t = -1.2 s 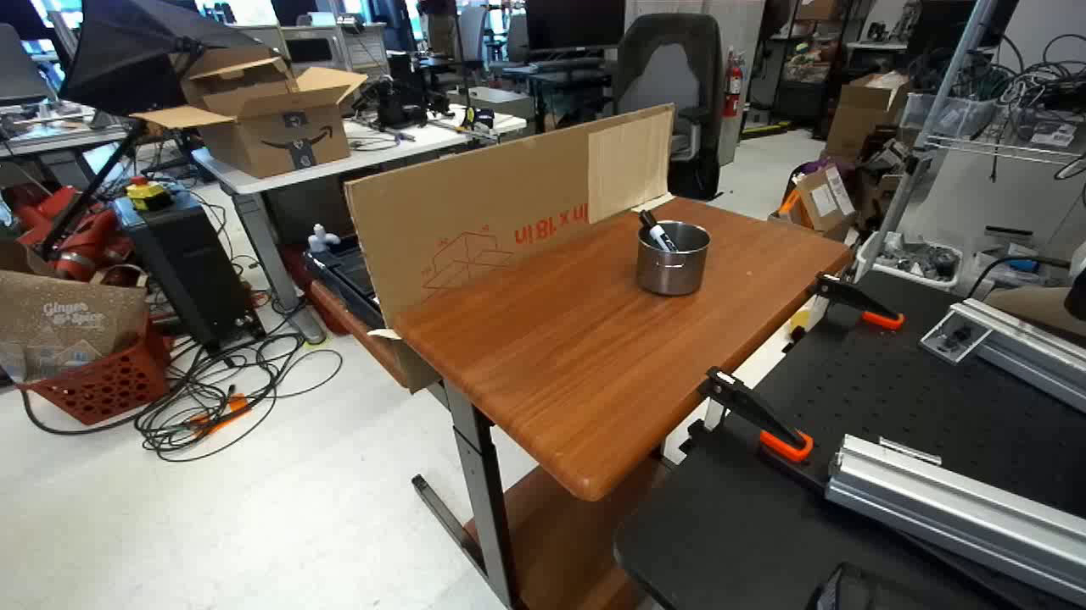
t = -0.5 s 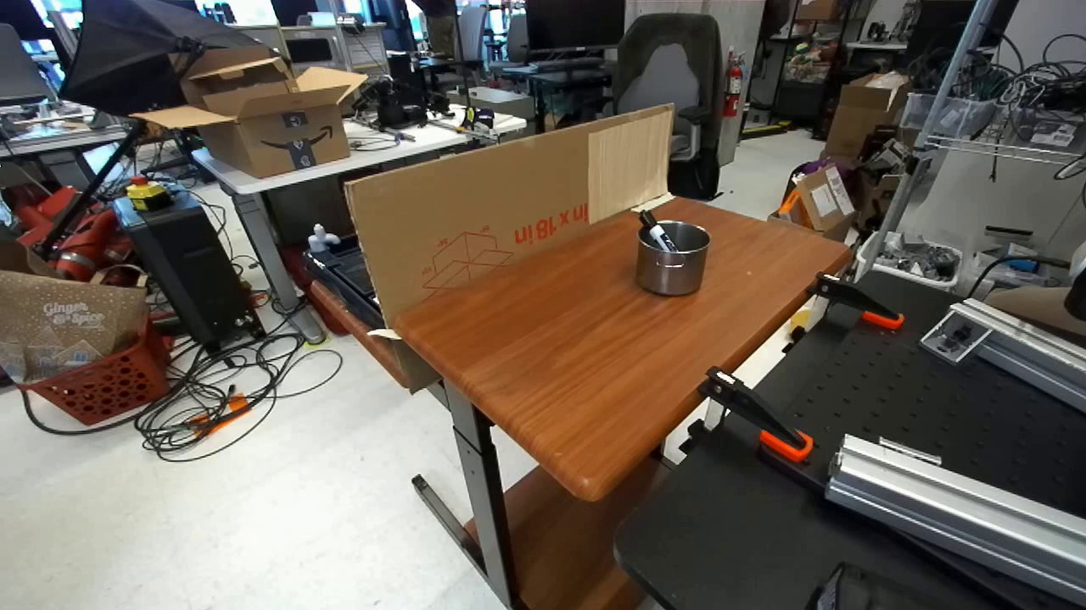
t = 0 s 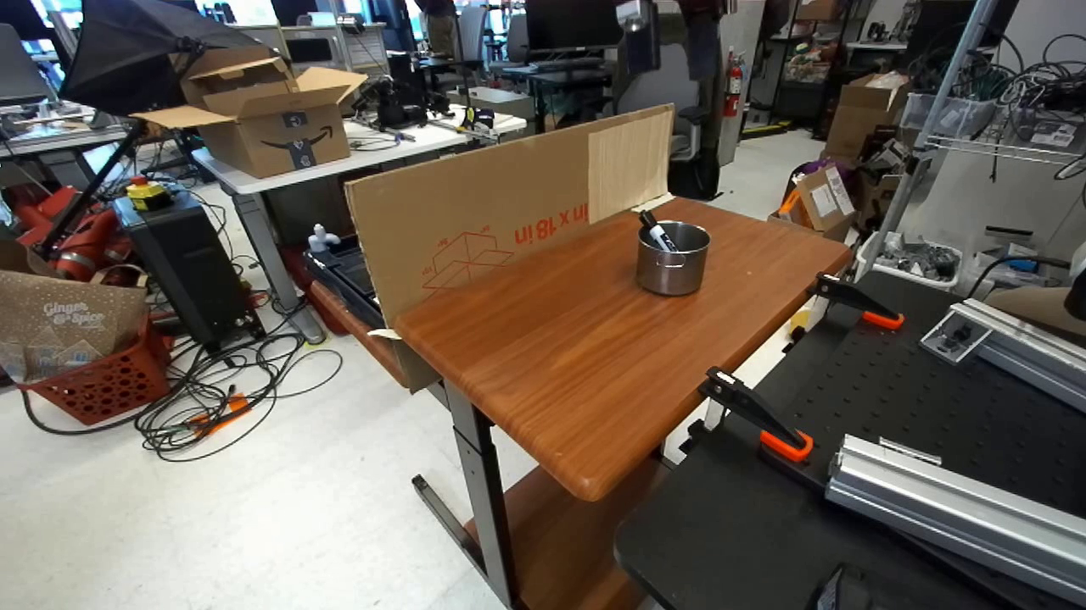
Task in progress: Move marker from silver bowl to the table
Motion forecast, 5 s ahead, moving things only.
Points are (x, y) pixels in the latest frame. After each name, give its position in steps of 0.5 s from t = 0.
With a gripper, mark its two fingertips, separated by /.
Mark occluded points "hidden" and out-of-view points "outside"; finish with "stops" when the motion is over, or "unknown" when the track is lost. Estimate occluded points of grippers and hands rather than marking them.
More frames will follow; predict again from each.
black and white marker: (663, 246) (663, 246) (663, 246) (663, 246) (663, 246) (663, 246) (661, 246) (659, 240) (654, 216) (634, 190) (601, 220)
gripper: (706, 74)/(654, 70) (686, 128)/(638, 134) (671, 165)/(625, 174) (668, 197)/(624, 208) (673, 210)/(630, 222) (660, 220)/(631, 228) (648, 221)/(638, 224) (644, 218)/(635, 221) (637, 179)/(628, 181) (620, 142)/(610, 144) (577, 178)/(566, 181)

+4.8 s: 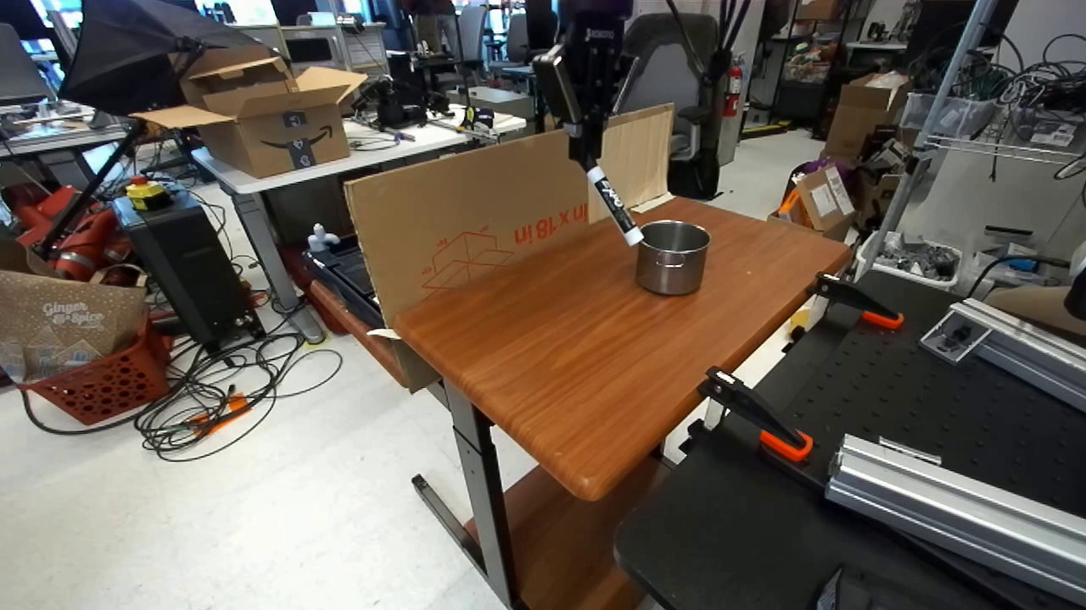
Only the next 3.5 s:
black and white marker: (611, 198) (585, 252) (588, 281) (592, 307) (588, 313) stops
gripper: (594, 156)/(583, 158) (562, 212)/(552, 216) (562, 255)/(553, 260) (563, 283)/(554, 289) (558, 298)/(549, 304) (560, 292)/(538, 309) (562, 276)/(521, 306) (550, 256)/(507, 286)

